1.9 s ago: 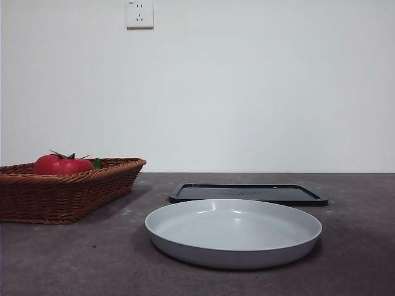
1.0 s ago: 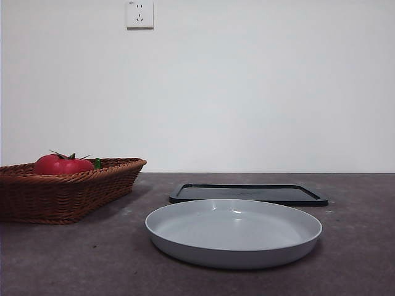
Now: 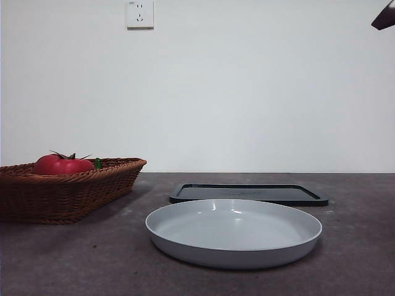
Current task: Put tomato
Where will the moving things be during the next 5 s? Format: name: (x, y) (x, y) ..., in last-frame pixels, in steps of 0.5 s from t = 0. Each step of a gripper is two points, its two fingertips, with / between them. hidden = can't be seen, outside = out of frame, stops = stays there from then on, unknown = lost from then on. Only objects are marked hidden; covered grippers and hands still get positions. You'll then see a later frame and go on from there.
red tomato: (63, 181) (63, 181) (63, 181) (65, 181) (90, 98) (194, 109) (228, 187) (230, 203) stops
left gripper: outside (41, 51)/(7, 61) (81, 131)/(40, 138) (84, 175)/(44, 180) (109, 97)/(72, 105) (214, 105)/(175, 118) (249, 187)/(209, 192) (251, 194)/(209, 199) (237, 130)/(194, 148) (137, 33)/(99, 67) (92, 16)/(56, 62)
right gripper: (372, 25)/(377, 29) (373, 26)/(378, 31) (373, 26)/(378, 31) (373, 26)/(378, 31) (373, 26)/(378, 31) (373, 26)/(378, 31) (373, 26)/(378, 31) (373, 26)/(378, 31) (372, 26)/(377, 31) (361, 37)/(368, 42) (277, 91)/(304, 105)

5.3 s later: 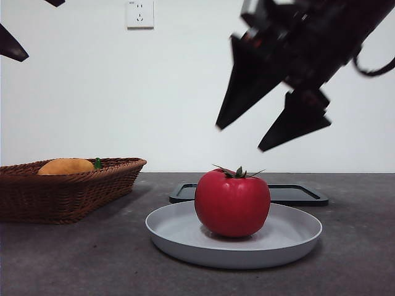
red tomato: (233, 203) (233, 203) (233, 183) (233, 118) (242, 164) (245, 176) stops
left gripper: (62, 4)/(26, 59) (62, 4)/(26, 59) (62, 4)/(26, 59) (61, 4)/(25, 59) (60, 6)/(24, 60) (60, 6)/(24, 60) (60, 6)/(24, 60) (60, 6)/(24, 60) (52, 18)/(31, 50) (43, 32)/(37, 39) (43, 32)/(38, 38)
right gripper: (219, 128)/(260, 149) (199, 186)/(247, 190) (205, 182)/(251, 179) (212, 117)/(249, 115) (223, 165)/(257, 160) (226, 175)/(261, 173) (233, 144)/(274, 146) (248, 88)/(293, 93) outside outside outside

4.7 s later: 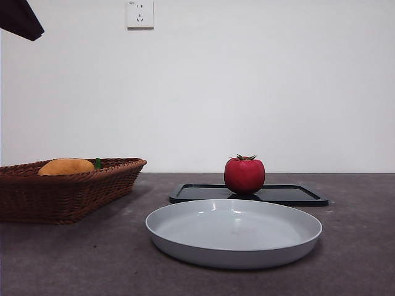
left gripper: (43, 32)/(38, 38) (43, 31)/(37, 37) (28, 0)/(23, 4) outside outside outside outside outside outside outside outside

